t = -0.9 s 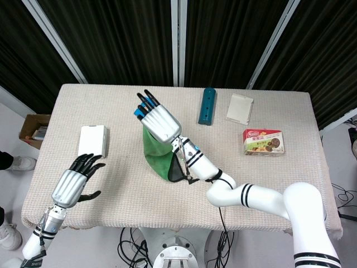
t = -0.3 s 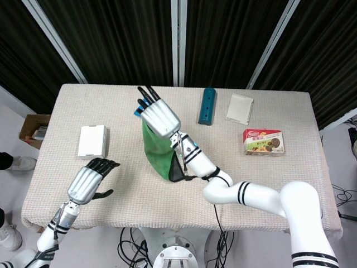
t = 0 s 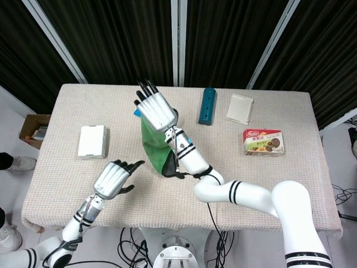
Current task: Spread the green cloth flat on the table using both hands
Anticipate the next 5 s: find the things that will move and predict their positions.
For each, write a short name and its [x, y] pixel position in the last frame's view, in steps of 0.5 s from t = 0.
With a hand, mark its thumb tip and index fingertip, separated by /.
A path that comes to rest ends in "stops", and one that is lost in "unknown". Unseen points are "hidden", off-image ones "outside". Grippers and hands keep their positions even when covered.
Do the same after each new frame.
green cloth: [158, 143] [152, 134] [151, 133] [151, 132] [152, 134] [149, 135] [146, 137] [145, 137] [147, 136] [149, 138] [151, 140]
left hand: [134, 186]/[144, 162] [160, 172]/[163, 150] [167, 162]/[160, 137] [168, 163]/[155, 135] [155, 157]/[148, 137] [138, 161]/[133, 144] [137, 164]/[125, 140] [139, 158]/[126, 128] [136, 157]/[133, 134] [131, 156]/[130, 147] [123, 153]/[122, 147]
right hand: [142, 111]/[136, 103] [139, 105]/[134, 97] [140, 107]/[134, 100] [145, 109]/[139, 101] [154, 108]/[149, 99] [161, 110]/[158, 102] [156, 113]/[152, 105] [151, 112]/[147, 104] [153, 110]/[149, 102] [164, 113]/[161, 107] [182, 120]/[179, 114]

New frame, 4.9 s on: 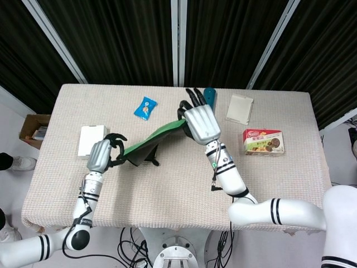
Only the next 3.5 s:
green cloth: [152, 143] [150, 127] [149, 115] [152, 126] [157, 150] [159, 159] [160, 164] [160, 166]
left hand: [124, 160]/[123, 153] [119, 129]/[117, 122] [114, 112]/[112, 106] [116, 137]/[115, 130] [122, 177]/[124, 169] [122, 189]/[125, 181] [123, 196]/[128, 181] [124, 200]/[133, 177]
right hand: [183, 122]/[180, 116] [180, 111]/[176, 105] [182, 108]/[178, 102] [189, 133]/[185, 126] [194, 167]/[190, 161] [194, 181]/[190, 175] [197, 193]/[185, 180] [202, 203]/[180, 182]

